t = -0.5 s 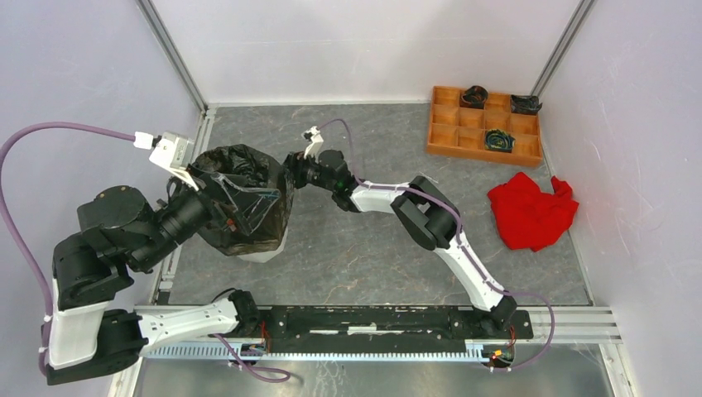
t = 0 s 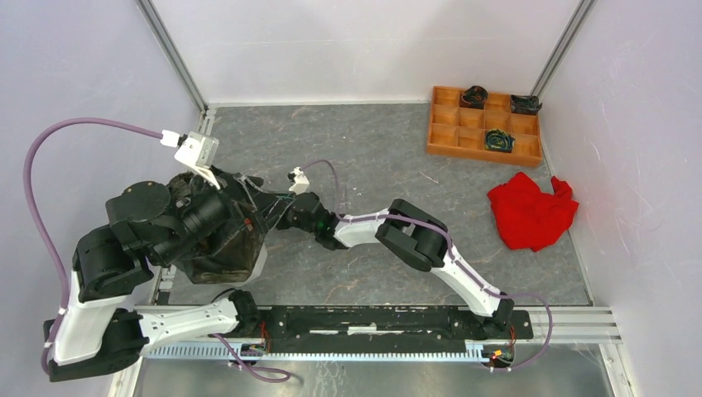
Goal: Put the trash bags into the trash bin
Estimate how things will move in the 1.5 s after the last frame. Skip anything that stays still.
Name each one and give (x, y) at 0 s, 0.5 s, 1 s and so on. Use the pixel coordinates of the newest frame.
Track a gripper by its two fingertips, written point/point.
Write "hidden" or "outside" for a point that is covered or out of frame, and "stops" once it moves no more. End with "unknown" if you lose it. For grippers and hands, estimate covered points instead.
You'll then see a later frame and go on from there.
robot's left gripper: (266, 179)/(297, 192) (277, 179)/(307, 190) (257, 171)/(286, 175) (240, 160)/(270, 160)
robot's right gripper: (251, 214)/(268, 212) (318, 202)/(343, 194) (398, 214)/(426, 191) (467, 171)/(506, 152)

